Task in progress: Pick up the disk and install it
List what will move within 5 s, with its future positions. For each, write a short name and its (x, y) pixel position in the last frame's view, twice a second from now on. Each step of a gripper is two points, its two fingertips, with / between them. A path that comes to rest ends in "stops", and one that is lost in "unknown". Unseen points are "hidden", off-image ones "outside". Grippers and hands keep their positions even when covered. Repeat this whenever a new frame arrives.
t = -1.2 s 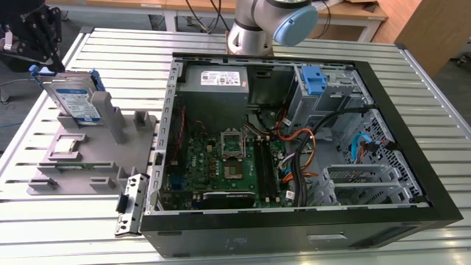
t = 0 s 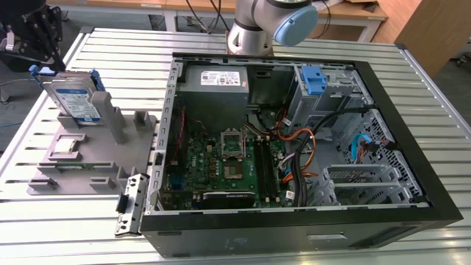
robot gripper: (61, 71)/(63, 70) (61, 71)/(63, 70) (61, 72)/(63, 69) (60, 73)/(63, 68) (59, 74)/(64, 67) (58, 75)/(65, 66) (56, 77)/(66, 62) (54, 79)/(67, 60) (54, 79)/(67, 60) (55, 80)/(68, 61) (57, 82)/(69, 64)

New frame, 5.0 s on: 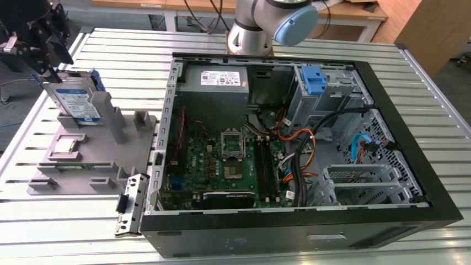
robot gripper: (57, 82)/(69, 64) (59, 86)/(71, 67) (61, 89)/(73, 70) (63, 91)/(75, 73) stops

